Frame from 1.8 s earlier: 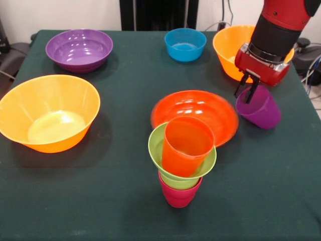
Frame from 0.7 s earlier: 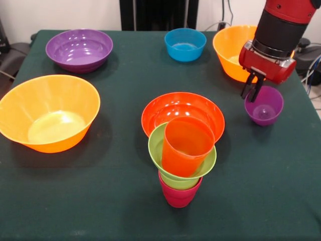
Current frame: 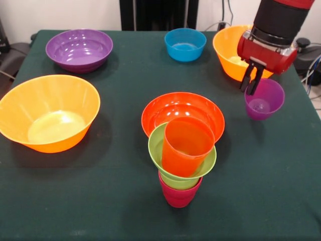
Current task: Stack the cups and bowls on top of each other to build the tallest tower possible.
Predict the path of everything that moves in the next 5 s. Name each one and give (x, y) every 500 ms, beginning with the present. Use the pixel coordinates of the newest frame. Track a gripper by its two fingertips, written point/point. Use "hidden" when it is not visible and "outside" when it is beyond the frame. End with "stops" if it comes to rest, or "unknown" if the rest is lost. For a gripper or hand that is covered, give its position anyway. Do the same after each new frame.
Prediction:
purple cup: (264, 99) (258, 89) (258, 75) (280, 66) (282, 55) (274, 48) (255, 51) (244, 67) (230, 87) (213, 104) (208, 114)
gripper: (248, 93)/(248, 93) (240, 81)/(240, 81) (238, 67)/(238, 67) (259, 55)/(259, 55) (267, 40)/(267, 40) (243, 29)/(243, 29) (226, 31)/(226, 31) (212, 52)/(212, 52) (203, 73)/(203, 73) (180, 93)/(180, 93) (180, 101)/(180, 101)

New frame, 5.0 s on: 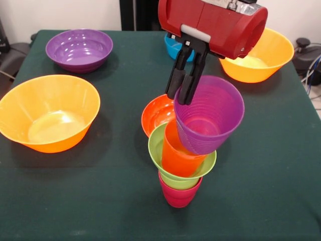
purple cup: (208, 114) (207, 115) (208, 115) (206, 117) (201, 117) (194, 111) (193, 104) (197, 99) (198, 98) (193, 100) (189, 102)
gripper: (180, 101)/(180, 101) (179, 102)/(179, 102) (179, 102)/(179, 102) (178, 104)/(178, 104) (174, 105)/(174, 105) (166, 99)/(166, 99) (163, 87)/(163, 87) (166, 85)/(166, 85) (169, 82)/(169, 82) (165, 87)/(165, 87) (163, 90)/(163, 90)

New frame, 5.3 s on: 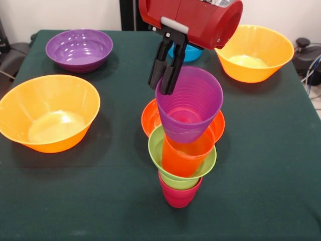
purple cup: (189, 103) (191, 104) (192, 107) (194, 109) (196, 112) (206, 121) (224, 124) (230, 118) (220, 110) (215, 109) (212, 111)
gripper: (162, 91)/(162, 91) (164, 91)/(164, 91) (166, 96)/(166, 96) (167, 97)/(167, 97) (168, 98)/(168, 98) (174, 105)/(174, 105) (199, 110)/(199, 110) (205, 106)/(205, 106) (195, 94)/(195, 94) (188, 92)/(188, 92) (186, 95)/(186, 95)

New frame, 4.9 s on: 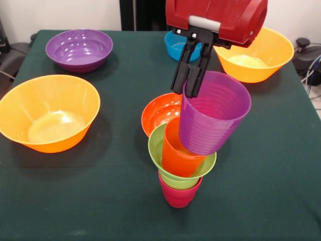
purple cup: (213, 111) (208, 111) (204, 110) (206, 109) (200, 110) (196, 110) (196, 111) (199, 110) (203, 111) (197, 131) (191, 138)
gripper: (187, 94)/(187, 94) (182, 95)/(182, 95) (181, 95)/(181, 95) (182, 94)/(182, 94) (177, 94)/(177, 94) (173, 93)/(173, 93) (171, 93)/(171, 93) (176, 92)/(176, 92) (180, 91)/(180, 91) (194, 96)/(168, 87) (195, 97)/(166, 86)

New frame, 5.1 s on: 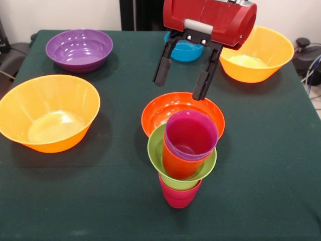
gripper: (195, 97)/(166, 86) (196, 95)/(167, 84) (188, 84)/(159, 73) (173, 78)/(147, 68) (175, 79)/(150, 69) (181, 82)/(156, 72) (186, 84)/(161, 74) (186, 84)/(161, 74) (189, 83)/(165, 74) stops

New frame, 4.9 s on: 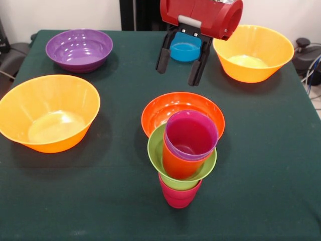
gripper: (190, 83)/(167, 73) (191, 87)/(167, 77) (190, 103)/(166, 92) (191, 102)/(166, 91) (197, 103)/(170, 91) (197, 120)/(171, 109) (191, 134)/(168, 122) (189, 137)/(166, 125) (187, 134)/(164, 122) (188, 129)/(165, 117) (189, 126)/(165, 114)

